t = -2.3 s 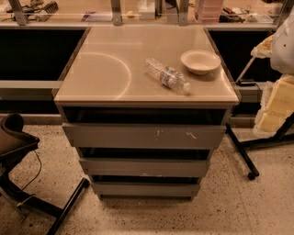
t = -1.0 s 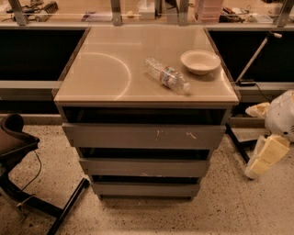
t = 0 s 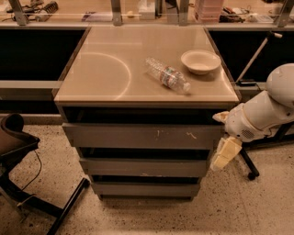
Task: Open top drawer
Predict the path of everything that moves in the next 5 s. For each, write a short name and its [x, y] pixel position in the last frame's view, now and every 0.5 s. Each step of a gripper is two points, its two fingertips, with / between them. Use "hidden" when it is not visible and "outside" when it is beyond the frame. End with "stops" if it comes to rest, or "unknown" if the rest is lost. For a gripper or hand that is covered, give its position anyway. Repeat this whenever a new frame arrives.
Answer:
white gripper with yellow fingers: [213, 117]/[213, 168] [209, 120]/[207, 171] [199, 120]/[194, 168] [189, 119]/[182, 166] [187, 121]/[178, 172] [185, 123]/[175, 175] [188, 119]/[175, 168] [193, 113]/[175, 157] [191, 113]/[173, 155] [191, 114]/[173, 151] [187, 118]/[175, 141]

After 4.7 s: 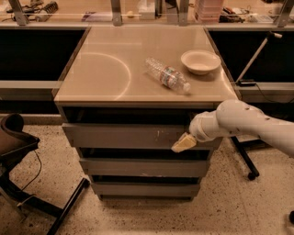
gray top drawer: [144, 128] [144, 129] [144, 131] [143, 133] [143, 134] [143, 135] [143, 136] [143, 136] [143, 138] [143, 140] [142, 141]
white gripper with yellow fingers: [191, 114]/[173, 150] [187, 121]/[175, 142] [184, 128]/[176, 145] [183, 130]/[176, 147] [182, 133]/[177, 149] [182, 136]/[178, 151] [182, 139]/[178, 154] [183, 139]/[179, 154] [184, 141]/[179, 157] [185, 145]/[180, 161] [185, 148]/[181, 164]

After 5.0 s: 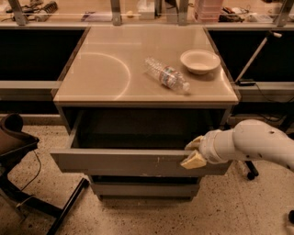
gray top drawer: [142, 141] [142, 141] [142, 142] [142, 143] [142, 144] [141, 146] [141, 147] [140, 149] stops
white gripper with yellow fingers: [185, 148]/[181, 164] [186, 148]/[182, 164] [187, 151]/[182, 167] [188, 152]/[183, 169] [189, 154]/[184, 171] [189, 156]/[185, 173] [190, 159]/[186, 176] [191, 163]/[186, 181] [191, 165]/[187, 184] stops

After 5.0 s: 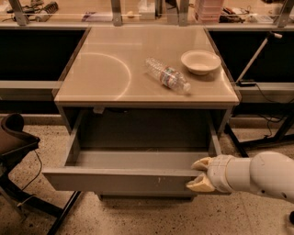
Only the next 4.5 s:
gray top drawer: [140, 151] [140, 153] [139, 155] [139, 156] stops
white gripper with yellow fingers: [192, 167]/[187, 185] [192, 171]/[187, 190] [192, 173]/[187, 192] [193, 176]/[188, 195] [194, 178]/[188, 199] [194, 181]/[188, 201] [195, 183]/[188, 203] [194, 183]/[188, 203] [194, 180]/[187, 203] [204, 166]/[185, 208]

